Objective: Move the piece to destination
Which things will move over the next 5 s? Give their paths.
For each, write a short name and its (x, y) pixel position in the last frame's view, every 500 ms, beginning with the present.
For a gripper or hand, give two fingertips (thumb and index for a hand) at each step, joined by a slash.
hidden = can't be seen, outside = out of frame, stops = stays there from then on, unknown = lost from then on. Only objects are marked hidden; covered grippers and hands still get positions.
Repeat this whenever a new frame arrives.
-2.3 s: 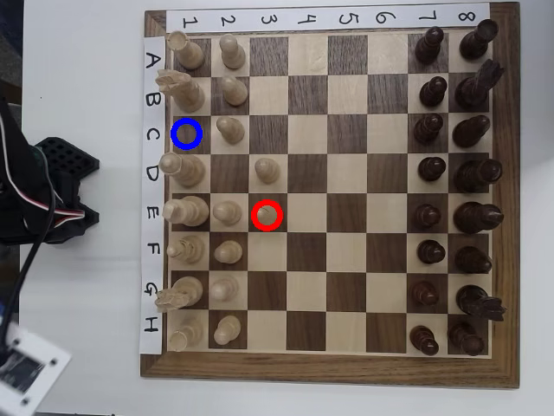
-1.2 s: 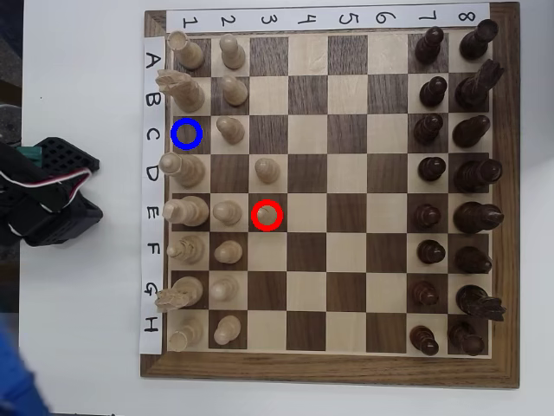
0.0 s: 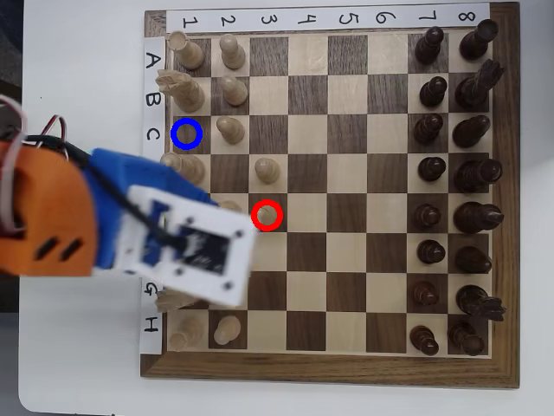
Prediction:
gripper: (222, 213)/(218, 228) (243, 189)/(238, 209) (257, 188)/(250, 218) (273, 198)/(264, 234) (274, 200)/(265, 235) (279, 201)/(270, 234) (278, 201)/(271, 227) (278, 201)/(275, 211) (278, 207)/(275, 214) (264, 211)/(262, 218) (273, 217)/(270, 225)

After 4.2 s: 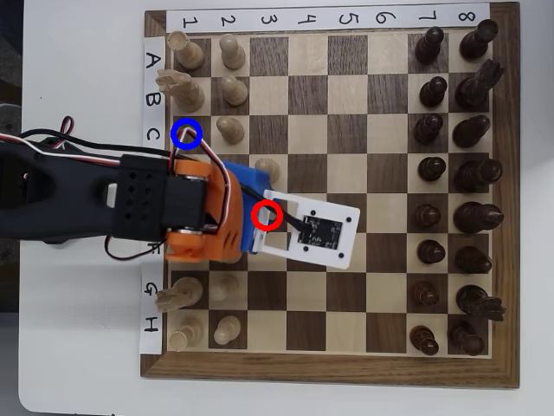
light wooden bishop: hidden hidden hidden hidden (217, 168) hidden hidden hidden (162, 134) (166, 131) (170, 129)
gripper: (272, 208)/(270, 216) (268, 212)/(265, 220) (271, 219)/(268, 227) (253, 209)/(250, 219) (207, 156)/(206, 167) (170, 137)/(170, 147) (156, 126)/(158, 135) (151, 126)/(153, 135) (150, 126)/(152, 135) (142, 114)/(144, 122) (152, 104)/(154, 113)

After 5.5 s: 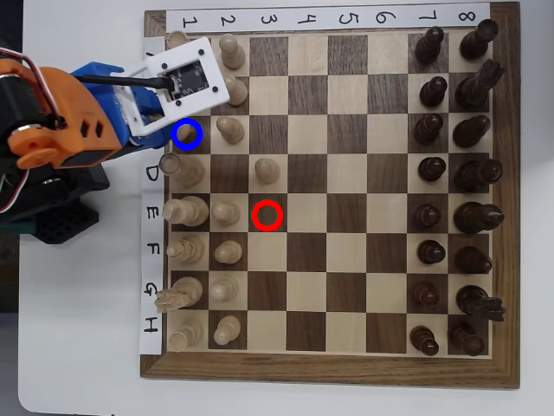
gripper: (167, 110)/(169, 118) (179, 114)/(181, 122) (185, 118)/(187, 126) (185, 120)/(187, 128) (186, 120)/(188, 131) (186, 120)/(189, 134) (177, 123)/(180, 137) (174, 120)/(180, 141) (177, 113)/(184, 141) (175, 101)/(184, 130) (173, 102)/(179, 132)

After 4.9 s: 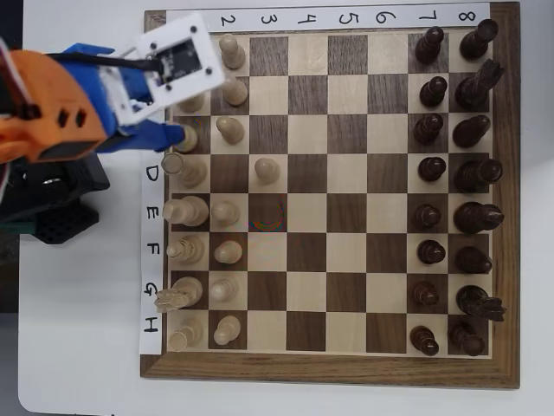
gripper: (171, 96)/(180, 126) (191, 185)/(192, 201) outside outside outside (26, 337)/(26, 337) (39, 337)/(39, 337) (47, 338)/(47, 338) (51, 346)/(51, 346) (55, 335)/(55, 335) (55, 335)/(55, 335)

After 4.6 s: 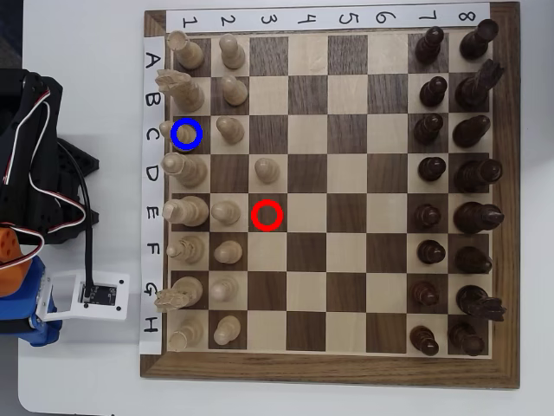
human hand: outside outside outside outside outside outside (10, 62)/(17, 63) (17, 45)/(17, 56) outside outside outside

